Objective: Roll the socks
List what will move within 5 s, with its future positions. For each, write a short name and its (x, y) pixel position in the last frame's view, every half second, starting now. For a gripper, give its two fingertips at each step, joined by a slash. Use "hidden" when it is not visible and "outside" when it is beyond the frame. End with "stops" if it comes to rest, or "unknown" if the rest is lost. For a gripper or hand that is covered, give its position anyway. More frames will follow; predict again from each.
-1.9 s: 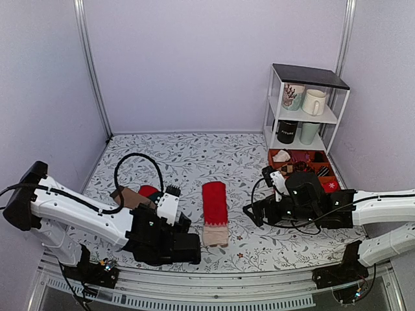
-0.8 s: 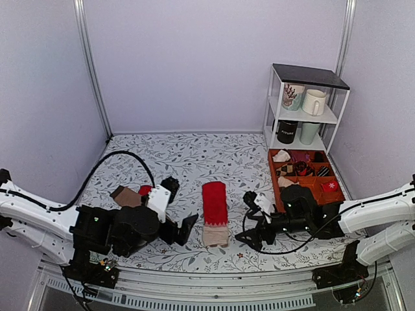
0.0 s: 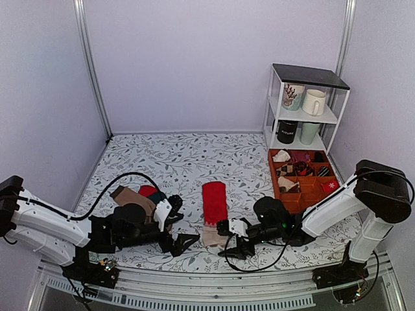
red and beige socks: (215, 214) (214, 213) (214, 216) (217, 219) (218, 221) (215, 221) (212, 222) stops
robot's left gripper: (183, 216)/(199, 236) (185, 219)/(199, 240) (192, 230)/(199, 247) (202, 237)/(206, 252) (206, 242)/(209, 254) (209, 249)/(210, 249) (211, 250)/(211, 251) (210, 252)/(211, 252) (211, 252)/(211, 253) (193, 240)/(199, 252) (197, 239)/(201, 253)
robot's right gripper: (219, 254)/(218, 234) (217, 245)/(217, 238) (213, 245)/(213, 244) (217, 249)/(217, 248) (218, 250)/(218, 250) (218, 251)/(219, 250) (226, 254)/(227, 242) (221, 257)/(221, 244) (217, 254)/(217, 249) (214, 249)/(214, 248) (211, 252)/(211, 251)

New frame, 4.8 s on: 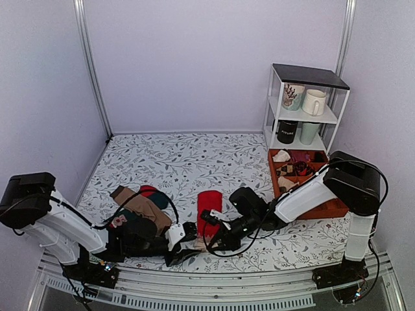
red and beige socks: (209, 221) (209, 225) (210, 226) (211, 227) (209, 226) (207, 226) (207, 226) (208, 227) (213, 230) (218, 233) (219, 233)
robot's left gripper: (196, 238)/(201, 251) (200, 241)/(203, 255) (202, 250)/(205, 261) (209, 255)/(209, 255) (208, 254)/(208, 254) (209, 255)/(209, 255) (209, 256)/(209, 256) (203, 251)/(207, 261) (194, 253)/(200, 270) (205, 253)/(209, 269) (212, 255)/(214, 266)
robot's right gripper: (210, 250)/(210, 249) (213, 257)/(213, 256) (214, 258)/(214, 257) (216, 259)/(216, 257) (228, 249)/(229, 242) (224, 258)/(223, 247) (220, 257)/(219, 248) (215, 253)/(215, 252) (217, 259)/(218, 258) (219, 262)/(220, 262) (220, 262)/(220, 262)

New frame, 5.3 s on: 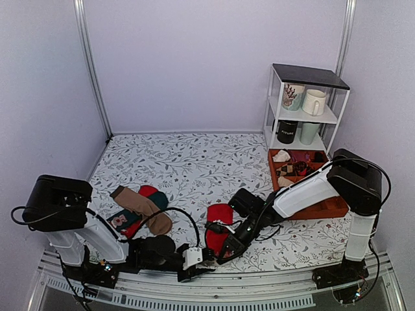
red and beige socks: (219, 233) (219, 233) (219, 231) (218, 232) (218, 232) (218, 232) (220, 231) (221, 231) (222, 231) (224, 231) (229, 233)
robot's left gripper: (213, 258)/(214, 269) (216, 263)/(216, 263) (216, 261)/(216, 261) (216, 262)/(216, 263) (215, 263)/(215, 263) (214, 262)/(215, 263) (198, 243)/(202, 253) (203, 250)/(205, 262) (211, 256)/(211, 258) (217, 256)/(217, 257) (223, 261)/(224, 261)
robot's right gripper: (220, 263)/(220, 262) (221, 263)/(221, 263) (224, 255)/(225, 251) (227, 269)/(225, 257) (223, 265)/(222, 255) (222, 262)/(222, 259) (217, 259)/(217, 258) (217, 260)/(218, 259) (218, 260)/(219, 259) (231, 253)/(234, 248) (231, 266)/(232, 255)

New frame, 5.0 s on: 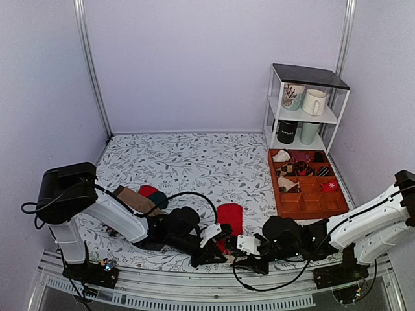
red and beige socks: (229, 233) (229, 233) (230, 233) (233, 235) (235, 237) (237, 239) (239, 240) (241, 241) stops
robot's left gripper: (224, 261)/(224, 261) (224, 262)/(224, 263) (224, 261)/(224, 262) (196, 237)/(203, 252) (204, 246)/(205, 262) (213, 255)/(212, 269) (219, 259)/(218, 266) (222, 264)/(222, 265) (229, 267)/(229, 267) stops
robot's right gripper: (231, 265)/(232, 254) (231, 263)/(233, 253) (228, 262)/(228, 259) (220, 261)/(221, 259) (223, 263)/(224, 262) (224, 266)/(225, 265) (225, 267)/(225, 266) (228, 268)/(229, 267) (246, 248)/(249, 243) (240, 277)/(245, 266) (235, 273)/(240, 263)

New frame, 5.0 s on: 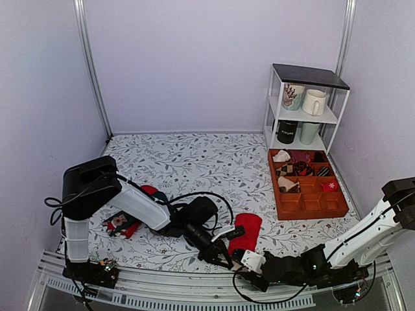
red and beige socks: (244, 242) (244, 242) (251, 242) (254, 243) (254, 243) (253, 243) (252, 243) (251, 242) (251, 241) (244, 236) (225, 219)
robot's left gripper: (229, 267)/(229, 268) (229, 267)/(229, 268) (231, 254)/(231, 271) (218, 233)/(219, 261) (232, 254)/(226, 272) (235, 259)/(231, 271) (235, 264)/(235, 265) (233, 261)/(233, 262) (233, 261)/(234, 262) (232, 257)/(232, 258) (222, 237)/(223, 238)
robot's right gripper: (235, 273)/(240, 263) (236, 271)/(237, 267) (239, 268)/(241, 266) (241, 270)/(243, 268) (240, 269)/(241, 268) (239, 269)/(241, 268) (240, 270)/(242, 269) (250, 261)/(259, 256) (262, 248)/(272, 246) (242, 238)/(243, 238) (227, 217)/(227, 217)

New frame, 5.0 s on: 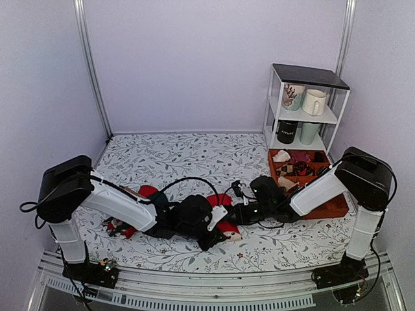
red and beige socks: (223, 217) (222, 209) stops
robot's left gripper: (222, 237)/(223, 238) (218, 229)/(219, 229) (218, 229)/(219, 230) (218, 229)/(219, 230) (218, 228)/(220, 231) (189, 212)/(202, 233) (207, 220)/(209, 241) (214, 225)/(215, 242) (213, 222)/(215, 237) (207, 222)/(210, 238) (213, 218)/(216, 234)
robot's right gripper: (226, 216)/(227, 216) (233, 214)/(238, 211) (232, 226)/(234, 217) (227, 230)/(229, 220) (227, 229)/(228, 226) (224, 230)/(225, 228) stops

